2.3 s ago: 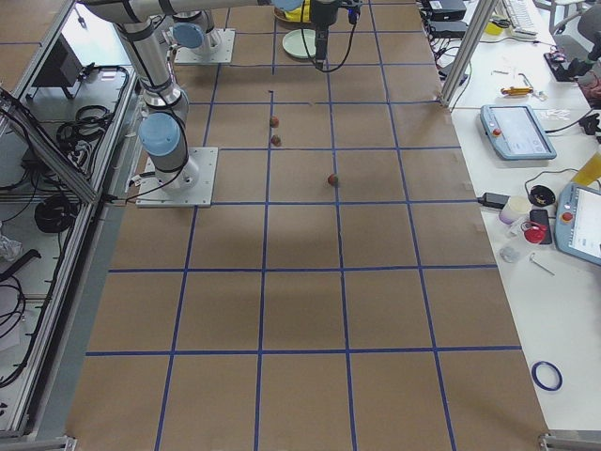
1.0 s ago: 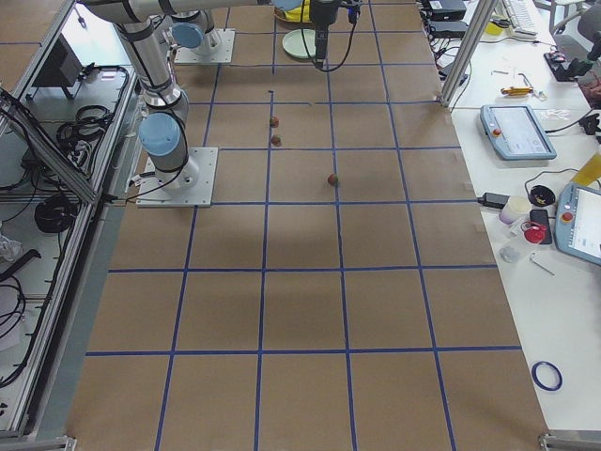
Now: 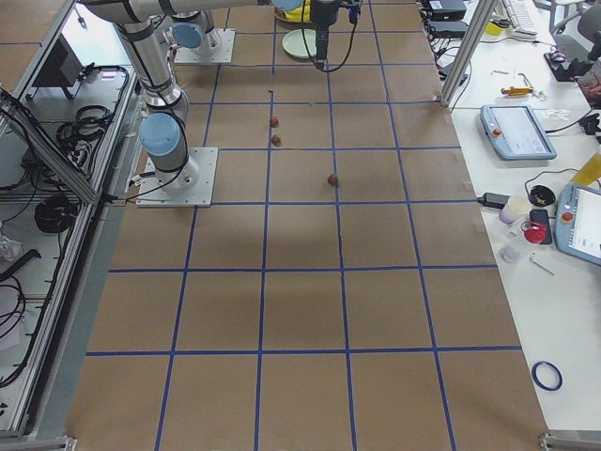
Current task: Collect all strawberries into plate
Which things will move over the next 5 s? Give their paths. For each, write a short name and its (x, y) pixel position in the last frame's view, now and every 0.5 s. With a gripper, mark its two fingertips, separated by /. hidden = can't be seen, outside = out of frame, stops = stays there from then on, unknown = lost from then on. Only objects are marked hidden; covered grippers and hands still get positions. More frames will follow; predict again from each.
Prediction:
red strawberry: (332, 179) (332, 179) (332, 179) (332, 179) (332, 179) (332, 179) (332, 179) (333, 179) (337, 172) (326, 145) (314, 119)
robot's right gripper: (320, 51)/(320, 69) (320, 51)/(320, 68) (320, 51)/(320, 69) (329, 73)/(331, 91) (340, 133)/(347, 152) (335, 158)/(342, 177) (328, 166)/(334, 185) (327, 173)/(331, 185) (334, 169)/(335, 176) (339, 119)/(338, 124) (314, 89)/(312, 94)

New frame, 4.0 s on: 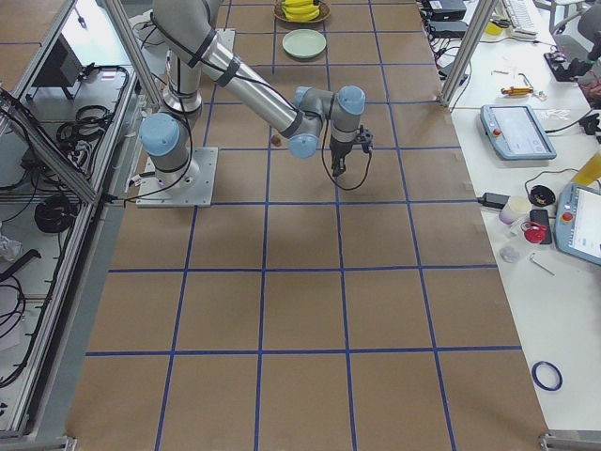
red strawberry: (337, 172) (326, 145) (314, 119) (303, 92) hidden hidden hidden (308, 94) hidden hidden (308, 94)
red strawberry: (276, 140) (276, 140) (276, 140) (276, 140) (276, 140) (276, 140) (276, 140) (276, 140) (289, 126) (299, 100) (293, 83)
robot's right gripper: (334, 169)/(335, 176) (339, 119)/(338, 124) (314, 89)/(312, 94) (303, 85)/(301, 92) (310, 91)/(306, 105) (288, 121)/(287, 136) (273, 132)/(272, 147) (274, 140)/(274, 147) (288, 133)/(288, 138) (301, 93)/(299, 99) (293, 82)/(291, 88)

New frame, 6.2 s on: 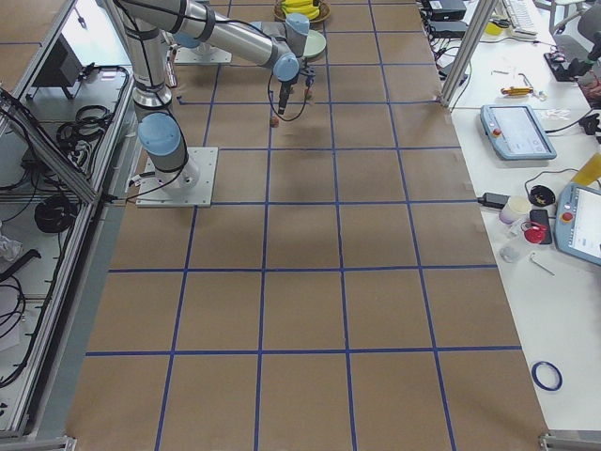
red strawberry: (274, 121) (278, 118) (282, 114) (290, 107) (308, 88) (312, 85) (315, 83) stops
robot's left gripper: outside/(315, 8) outside/(314, 9) outside/(314, 9) outside/(314, 9) outside/(315, 7) outside/(314, 7) outside/(314, 7) outside/(315, 7) outside/(315, 10) (316, 9)/(317, 21) (318, 44)/(319, 56)
robot's right gripper: (281, 104)/(278, 117) (274, 114)/(272, 127) (272, 122)/(271, 126) (290, 106)/(289, 110) (311, 82)/(309, 88) (309, 75)/(306, 80) (309, 68)/(304, 82) (320, 79)/(315, 94) (318, 66)/(317, 83) (314, 56)/(315, 74) (313, 53)/(314, 70)

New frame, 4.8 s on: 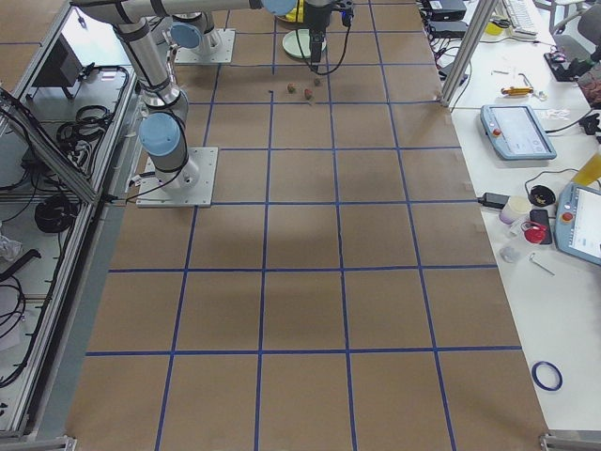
red strawberry: (316, 82) (316, 82) (316, 82) hidden hidden hidden (297, 44) hidden hidden hidden hidden
robot's left gripper: (319, 32)/(320, 43) (318, 61)/(320, 73) (316, 74)/(318, 85) (318, 77)/(318, 82) (321, 47)/(320, 52) (307, 37)/(306, 44) (311, 45)/(310, 58) (301, 69)/(301, 82) (294, 80)/(294, 92) (292, 86)/(292, 93) (303, 68)/(303, 74)

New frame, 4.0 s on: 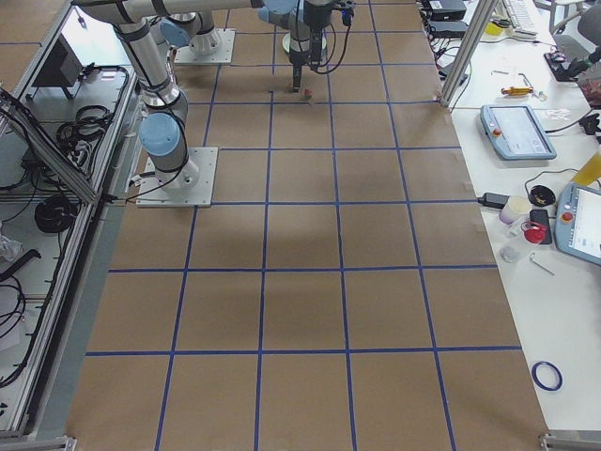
red strawberry: (308, 94) (308, 94) (308, 94) (308, 94) (308, 94) (308, 94) (308, 94) (308, 89) (308, 83) (305, 70) (301, 57)
red strawberry: (291, 88) hidden hidden hidden hidden hidden hidden hidden hidden hidden (303, 44)
robot's left gripper: (294, 80)/(294, 92) (292, 86)/(292, 93) (303, 68)/(303, 74) (307, 41)/(306, 46) (310, 42)/(309, 54) (316, 63)/(320, 77) (311, 84)/(314, 97) (308, 91)/(310, 100) (308, 80)/(309, 86) (307, 49)/(307, 54) (305, 42)/(304, 49)

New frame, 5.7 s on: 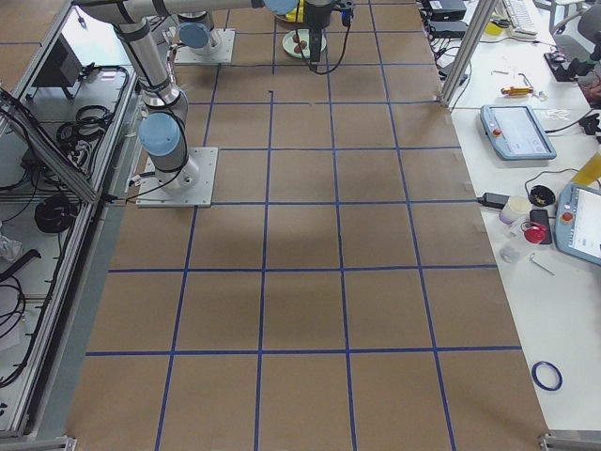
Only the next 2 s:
robot's left gripper: outside/(322, 8) outside outside stops

